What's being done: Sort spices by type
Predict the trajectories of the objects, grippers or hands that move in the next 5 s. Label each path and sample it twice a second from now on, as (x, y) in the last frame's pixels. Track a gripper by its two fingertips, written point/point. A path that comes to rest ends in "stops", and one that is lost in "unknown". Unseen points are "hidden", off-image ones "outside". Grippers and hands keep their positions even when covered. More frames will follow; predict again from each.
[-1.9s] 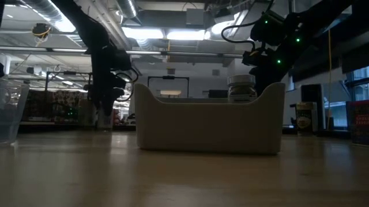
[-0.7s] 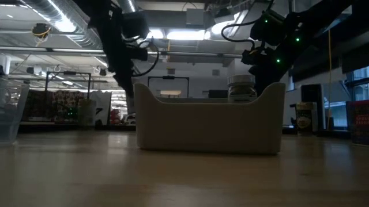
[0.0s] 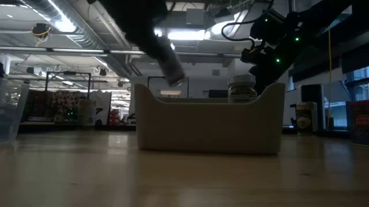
white-lidded spice jar: (170, 62) (194, 29) (183, 56) (178, 89) (175, 110) stops
white plastic bin: (209, 121) (209, 121) (209, 121) (208, 121) (205, 121) (202, 121) stops
robot's left gripper: (167, 63)/(165, 60) (185, 32)/(184, 23) (178, 59)/(177, 52) (174, 100)/(173, 99) (173, 105)/(173, 104) (174, 86)/(174, 80) (161, 50)/(160, 43) (122, 49)/(126, 47) (121, 40)/(127, 40) (102, 54)/(114, 61) (100, 70)/(112, 76)

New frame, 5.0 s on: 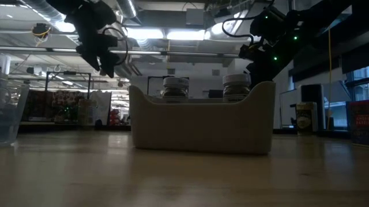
gold-lidded spice jar: (87, 114) (87, 114) (87, 114) (86, 114) (85, 113) (91, 114) (93, 114) (93, 114) (94, 114) (99, 109) (114, 84)
robot's left gripper: (100, 70)/(112, 76) (99, 81)/(112, 88) (90, 91)/(102, 100) (88, 95)/(95, 106) (84, 101)/(90, 111) (94, 100)/(101, 108) (96, 91)/(104, 98) (93, 97)/(103, 100) (90, 110)/(99, 113) (97, 109)/(104, 111) (112, 85)/(117, 85)

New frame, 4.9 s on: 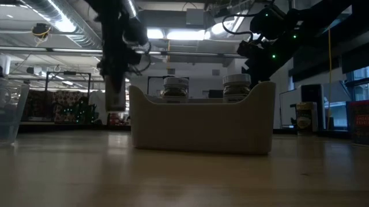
gold-lidded spice jar: (115, 91) (107, 55) (59, 46) (10, 37) (1, 54) (1, 78) (1, 97) stops
robot's left gripper: (112, 91)/(117, 92) (105, 60)/(108, 55) (55, 23)/(52, 2) outside outside outside outside outside (103, 35)/(107, 22) (149, 58)/(153, 51) (155, 67)/(158, 61)
robot's right gripper: (230, 93)/(235, 93) (230, 93)/(234, 92) (230, 93)/(234, 92) (230, 93)/(234, 92) (230, 93)/(234, 92) (230, 93)/(234, 92) (230, 93)/(234, 92) (229, 92)/(234, 91) (231, 93)/(235, 93) (243, 88)/(250, 81) (268, 85)/(277, 77)

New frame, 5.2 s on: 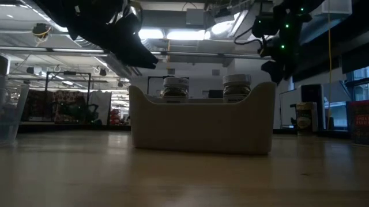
gold-lidded spice jar: (306, 118) (306, 118) (306, 118) (306, 118) (305, 118) (299, 118) (293, 118) stops
robot's left gripper: (155, 67)/(157, 62) (156, 65)/(156, 64) (154, 68)/(154, 68) (154, 68)/(154, 68) (154, 68)/(154, 68) (154, 68)/(154, 68) (153, 70)/(152, 69) stops
robot's right gripper: (276, 85)/(287, 77) (283, 92)/(296, 87) (293, 98)/(304, 90) (297, 106)/(306, 97) (299, 110)/(306, 102) (291, 109)/(296, 102) (279, 93)/(286, 88) (289, 99)/(298, 95) (287, 99)/(296, 96) (286, 100)/(295, 96) (290, 105)/(298, 100)

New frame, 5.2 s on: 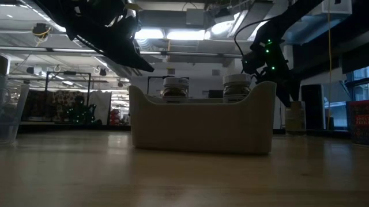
gold-lidded spice jar: (295, 118) (296, 118) (294, 118) (293, 118) (289, 117) (273, 105) (243, 85) (199, 65) (156, 45) (119, 37) (109, 48)
robot's left gripper: (153, 70)/(152, 70) (153, 70)/(152, 70) (152, 72)/(151, 72) (152, 72)/(151, 71) (151, 73)/(152, 70) (148, 71)/(148, 67) (119, 58)/(117, 48) (96, 58)/(93, 42) (81, 61)/(74, 45) stops
robot's right gripper: (290, 104)/(298, 100) (290, 105)/(300, 98) (291, 113)/(302, 107) (290, 117)/(301, 113) (287, 117)/(295, 114) (268, 105)/(274, 102) (234, 84)/(241, 83) (190, 50)/(197, 57) (146, 28)/(155, 43) (104, 20)/(117, 39) (96, 31)/(113, 55)

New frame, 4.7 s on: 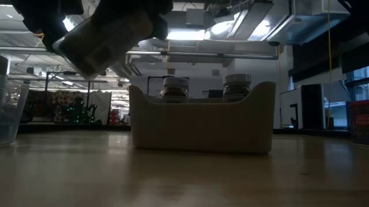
gold-lidded spice jar: (108, 41) (110, 53) (122, 44) (169, 95) (149, 97) (137, 98) stops
robot's left gripper: (80, 62)/(73, 46) (79, 62)/(73, 46) (79, 62)/(73, 46) (79, 63)/(73, 47) (80, 63)/(73, 47) (88, 55)/(79, 38) (100, 37)/(85, 10) outside (164, 39)/outside (167, 41)/outside (162, 44)/outside
robot's right gripper: (97, 25)/(113, 46) (102, 35)/(117, 62) (113, 21)/(132, 56) (165, 86)/(173, 99) (159, 88)/(171, 104) (196, 45)/(194, 64) (225, 13)/(220, 30) (283, 19)/(269, 26) outside outside outside

